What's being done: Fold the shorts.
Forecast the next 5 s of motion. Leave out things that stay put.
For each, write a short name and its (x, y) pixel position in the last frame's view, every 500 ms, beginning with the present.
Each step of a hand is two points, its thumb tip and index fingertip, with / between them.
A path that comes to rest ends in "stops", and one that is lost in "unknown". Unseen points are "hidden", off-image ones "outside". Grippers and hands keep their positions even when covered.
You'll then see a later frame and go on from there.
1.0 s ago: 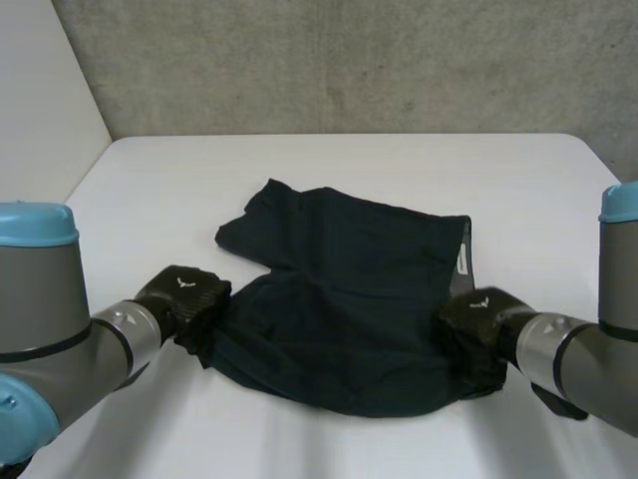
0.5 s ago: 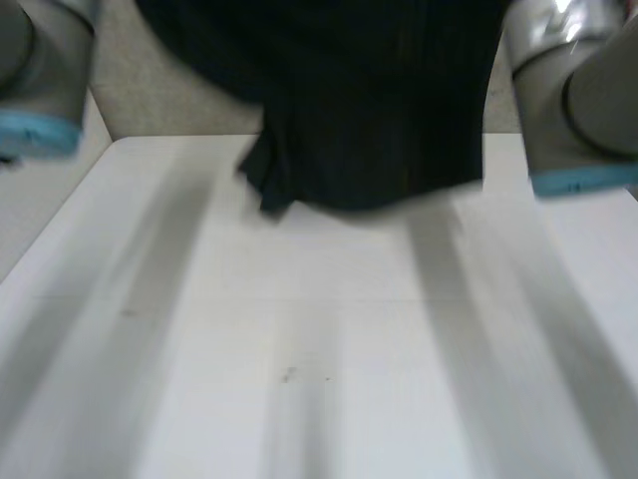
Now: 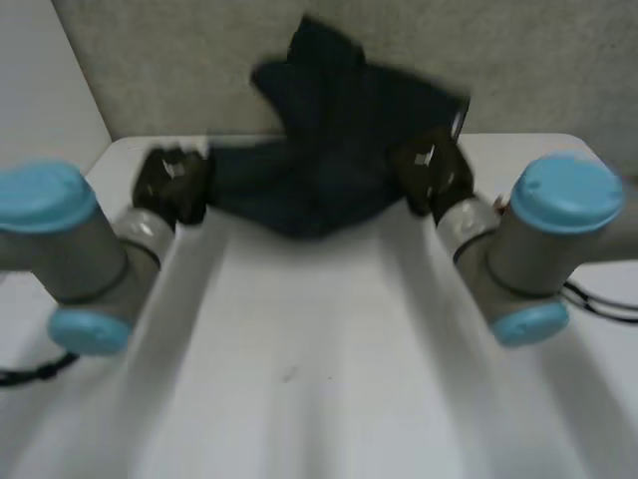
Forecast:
dark shorts: (330, 139) (327, 238) (342, 296) (347, 321) (347, 322) (347, 322) (333, 317) (328, 311) (329, 309) (327, 268) (327, 258)
left robot hand: (198, 218)/(212, 181) (183, 308)/(200, 274) (178, 340)/(203, 304) (210, 294)/(239, 247) (247, 253)/(273, 212) (259, 253)/(280, 226) (234, 234)/(251, 209) (213, 235)/(233, 197) (221, 327)/(245, 291) (221, 254)/(238, 226) (240, 219)/(271, 162)
right robot hand: (417, 210)/(397, 174) (436, 298)/(411, 266) (466, 355)/(437, 320) (479, 386)/(443, 347) (480, 392)/(439, 350) (480, 391)/(439, 350) (480, 390)/(441, 349) (477, 370)/(439, 328) (477, 355)/(440, 314) (456, 238)/(434, 203) (443, 202)/(419, 138)

